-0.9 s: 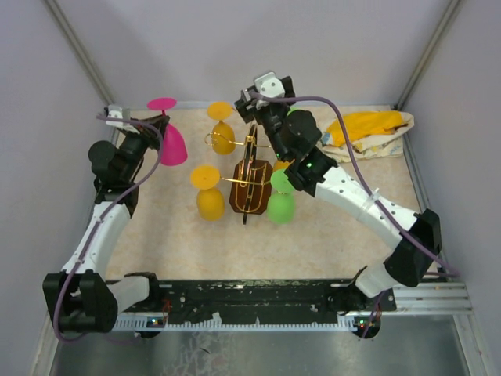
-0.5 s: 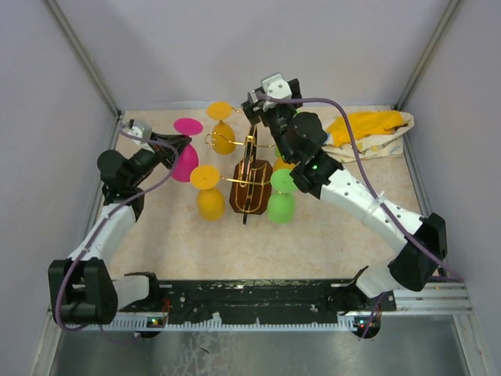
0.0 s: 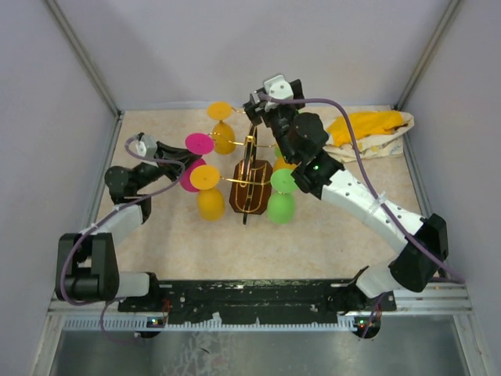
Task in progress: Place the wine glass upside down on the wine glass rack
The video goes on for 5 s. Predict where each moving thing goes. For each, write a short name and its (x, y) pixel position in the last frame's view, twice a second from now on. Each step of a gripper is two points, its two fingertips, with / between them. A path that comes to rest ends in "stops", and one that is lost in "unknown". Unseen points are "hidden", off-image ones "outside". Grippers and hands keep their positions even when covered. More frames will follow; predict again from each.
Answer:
pink wine glass: (194, 168) (199, 168) (210, 167) (217, 168) (223, 164) (223, 158) (214, 154) (212, 157) (214, 161) (218, 165) (218, 165)
robot's left gripper: (200, 151)/(200, 152) (204, 153)/(205, 154) (212, 152)/(212, 153) (218, 153)/(218, 154) (225, 148)/(225, 149) (224, 141)/(224, 142) (213, 137)/(213, 138) (211, 142)/(212, 143) (215, 146)/(216, 148) (207, 141)/(220, 162) (182, 144)/(200, 158)

